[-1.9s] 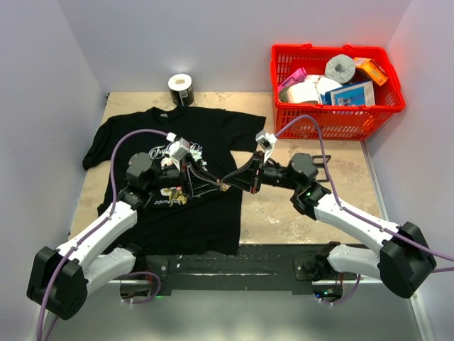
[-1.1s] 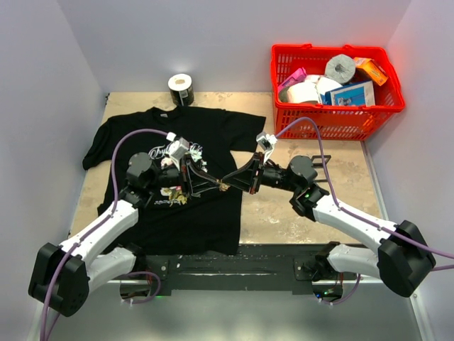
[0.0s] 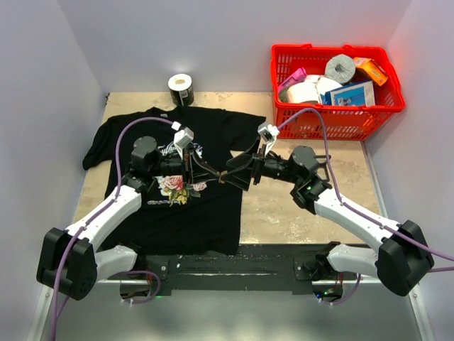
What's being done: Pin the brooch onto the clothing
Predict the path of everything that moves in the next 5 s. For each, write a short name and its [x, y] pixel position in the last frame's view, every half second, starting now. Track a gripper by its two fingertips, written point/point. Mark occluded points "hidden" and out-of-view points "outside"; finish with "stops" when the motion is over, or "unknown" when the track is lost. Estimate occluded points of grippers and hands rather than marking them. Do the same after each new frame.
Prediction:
gold brooch: [223, 176] [223, 175] [221, 175] [219, 174] [211, 167] [214, 171] [216, 173] [216, 173] [217, 174] [216, 173] [207, 155]
robot's left gripper: [219, 174]/[219, 175] [218, 175]/[218, 176] [217, 174]/[217, 175] [216, 173]/[216, 174] [204, 164]/[205, 165] [211, 169]/[211, 170] [212, 171]/[212, 172] [212, 172]/[213, 173] [212, 171]/[213, 173] [213, 173]/[213, 174] [204, 158]/[204, 158]
robot's right gripper: [221, 177]/[226, 164] [217, 182]/[222, 169] [221, 177]/[227, 170] [221, 176]/[227, 170] [223, 176]/[233, 167] [220, 173]/[226, 166] [218, 173]/[222, 168] [218, 172]/[221, 168] [217, 169]/[217, 169] [217, 167]/[217, 167] [218, 162]/[227, 155]

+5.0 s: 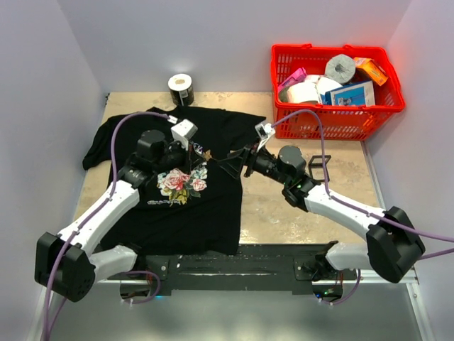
gold brooch: [207, 155] [202, 134] [199, 133] [199, 144] [197, 145] [199, 150] [199, 156] [200, 158] [201, 155] stops
robot's left gripper: [204, 158]/[204, 158] [199, 138]/[199, 138] [199, 136]/[200, 136] [200, 147]/[200, 147] [196, 149]/[196, 149] [197, 154]/[198, 154] [198, 160]/[198, 159] [199, 160]/[199, 160] [201, 158]/[201, 158] stops
robot's right gripper: [218, 162]/[227, 155] [215, 145]/[227, 142] [203, 160]/[214, 156] [207, 158]/[218, 155] [214, 158]/[220, 156] [215, 159]/[215, 159] stops

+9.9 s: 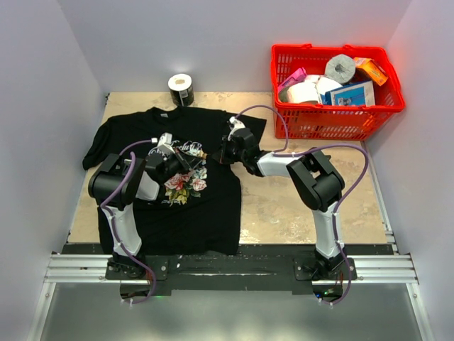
gold brooch: [201, 154] [202, 155] [203, 156] [204, 156] [205, 158] [206, 160] [206, 161] [206, 162] [206, 164] [206, 166] [206, 169]
robot's left gripper: [201, 157]/[201, 157] [202, 158]/[202, 158] [202, 160]/[203, 160] [203, 158]/[203, 158] [204, 161]/[205, 161] [206, 164]/[206, 164] [205, 164]/[206, 164] [205, 165]/[206, 165] [206, 166]/[206, 166] [206, 168]/[206, 168] [205, 171]/[206, 171]
robot's right gripper: [213, 156]/[213, 156] [212, 157]/[212, 157] [208, 157]/[208, 157] [209, 159]/[209, 159] [207, 161]/[212, 161] [216, 144]/[227, 143] [217, 157]/[224, 156] [222, 157]/[223, 157] [219, 157]/[226, 157] [220, 157]/[229, 157] [218, 163]/[228, 162]

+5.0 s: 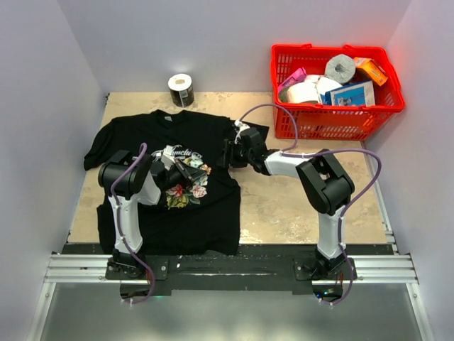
gold brooch: [206, 169] [210, 160] [213, 158] [215, 160] stops
robot's left gripper: [205, 171]/[206, 171] [208, 157]/[208, 157] [213, 161]/[213, 161] stops
robot's right gripper: [218, 163]/[228, 162] [216, 159]/[226, 159] [222, 153]/[231, 154] [221, 156]/[229, 157] [219, 155]/[227, 157] [220, 159]/[227, 161] [220, 159]/[227, 161] [221, 158]/[228, 160] [220, 159]/[227, 161] [215, 162]/[223, 162] [221, 159]/[230, 160]

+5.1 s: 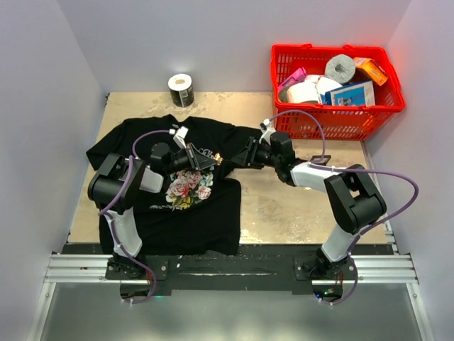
robot's right gripper: [232, 159]/[238, 160] [237, 168]/[243, 168] [233, 163]/[238, 163] [232, 163]/[237, 163] [232, 162]/[237, 162] [232, 160]/[237, 160] [228, 161]/[233, 161] [225, 163]/[229, 163] [225, 164]/[228, 164] [226, 164]/[227, 164] [229, 162]/[229, 162]

